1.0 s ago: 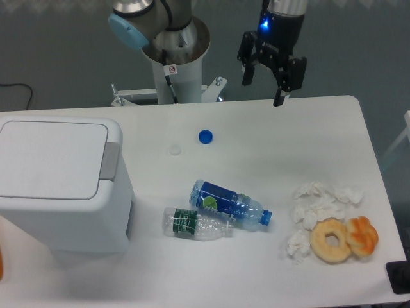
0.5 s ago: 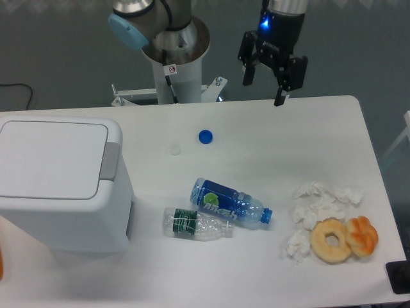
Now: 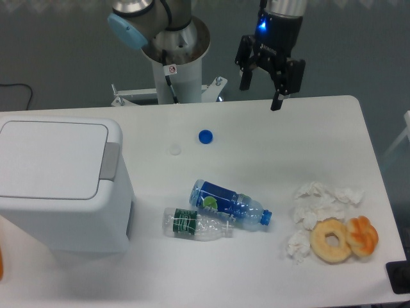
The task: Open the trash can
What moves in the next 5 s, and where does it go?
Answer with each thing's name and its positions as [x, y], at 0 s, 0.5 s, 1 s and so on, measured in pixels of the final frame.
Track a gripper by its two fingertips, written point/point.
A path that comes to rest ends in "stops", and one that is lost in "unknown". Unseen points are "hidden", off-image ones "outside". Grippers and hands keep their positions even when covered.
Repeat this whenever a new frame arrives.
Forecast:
gripper: [275, 109]/[246, 91] [271, 110]/[238, 92] [255, 117]/[218, 99] [250, 124]/[208, 107] [220, 152]/[174, 136] [198, 161]/[151, 143] [180, 168]/[134, 148] [171, 177]/[125, 156] [165, 180]/[120, 159] [161, 184]/[117, 162] [158, 186]/[115, 165]

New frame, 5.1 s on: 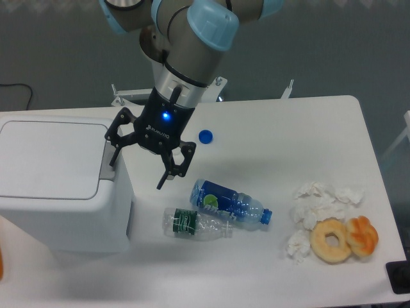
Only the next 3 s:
white trash can lid: [51, 160] [51, 160] [35, 152] [4, 138] stops
gripper: [158, 186]/[114, 165] [158, 187]/[115, 166] [159, 188]/[116, 167] [158, 188]/[115, 167] [183, 185]/[138, 163] [230, 181]/[183, 162] [247, 187]/[206, 168]

